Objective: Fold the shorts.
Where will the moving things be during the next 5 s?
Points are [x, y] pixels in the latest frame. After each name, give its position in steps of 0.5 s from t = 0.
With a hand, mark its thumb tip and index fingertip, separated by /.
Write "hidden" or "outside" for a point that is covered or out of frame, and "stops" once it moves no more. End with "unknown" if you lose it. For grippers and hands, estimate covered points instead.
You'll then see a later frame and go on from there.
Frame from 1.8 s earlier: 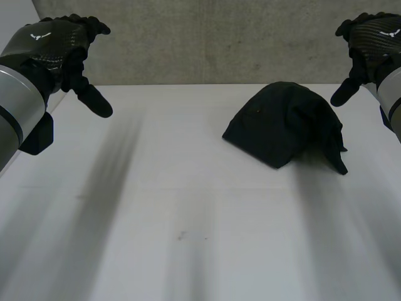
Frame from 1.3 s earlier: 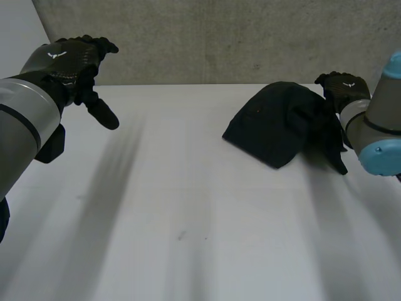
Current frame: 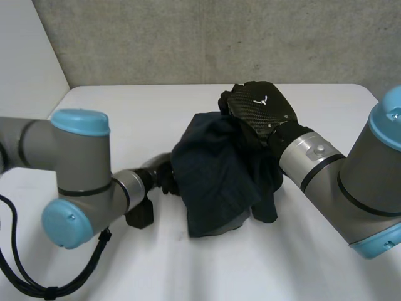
dark shorts: [224, 171] [220, 178] [219, 179] [219, 179] [209, 166] [193, 143] [209, 157] [209, 159] [211, 157] [217, 146] [209, 149]
left robot hand: [182, 191]/[180, 164] [126, 121]/[118, 74] [134, 148]/[131, 105] [158, 200]/[162, 167] [180, 173]/[186, 143] [200, 94]/[204, 63] [247, 161]/[263, 111] [156, 159]/[169, 106] [162, 221]/[164, 178] [143, 140]/[147, 119] [138, 116]/[141, 88]
right robot hand: [241, 141]/[222, 113] [262, 167]/[237, 111] [275, 186]/[251, 124] [286, 202]/[264, 140] [294, 206]/[274, 144] [300, 202]/[284, 139] [324, 187]/[315, 124] [290, 197]/[269, 140] [259, 187]/[246, 163] [287, 151]/[276, 129] [289, 143]/[274, 109]

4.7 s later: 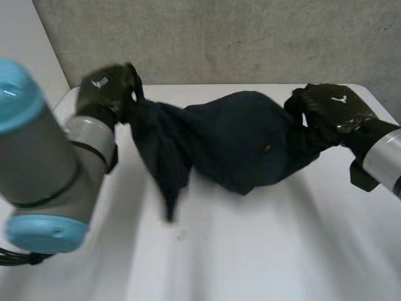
dark shorts: [219, 142] [202, 154] [192, 162] [192, 161] [193, 157] [180, 130] [163, 97] [172, 124] [181, 152] [187, 168] [187, 168]
left robot hand: [135, 108]/[140, 95] [141, 122]/[141, 83] [166, 165]/[163, 111] [191, 197]/[190, 153] [176, 144]/[178, 122] outside outside outside outside [133, 163]/[133, 99] [119, 240]/[120, 191]
right robot hand: [298, 137]/[288, 116] [284, 146]/[265, 104] [280, 161]/[254, 111] [284, 164]/[260, 128] [274, 136]/[262, 120] outside outside outside outside [270, 182]/[249, 132] [262, 225]/[248, 183]

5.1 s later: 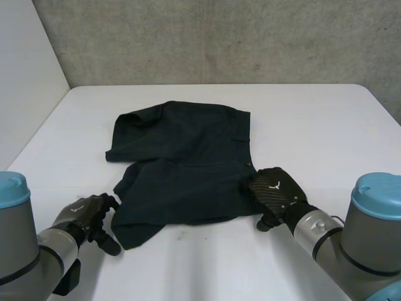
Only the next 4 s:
dark shorts: [187, 168] [186, 163] [199, 169] [210, 183] [220, 198] [222, 199] [220, 51] [205, 109] [210, 187]
left robot hand: [117, 251]/[118, 206] [127, 221]/[130, 199] [106, 199]/[117, 180] [118, 203]/[129, 185] [139, 214]/[147, 197] [144, 212]/[154, 194] outside [132, 149]/[135, 135] [104, 214]/[117, 193]
right robot hand: [260, 227]/[247, 187] [263, 197]/[253, 177] [293, 192]/[278, 172] [301, 211]/[285, 182] [303, 236]/[287, 197] [302, 231]/[286, 202] outside [264, 154]/[252, 135] [292, 231]/[275, 212]

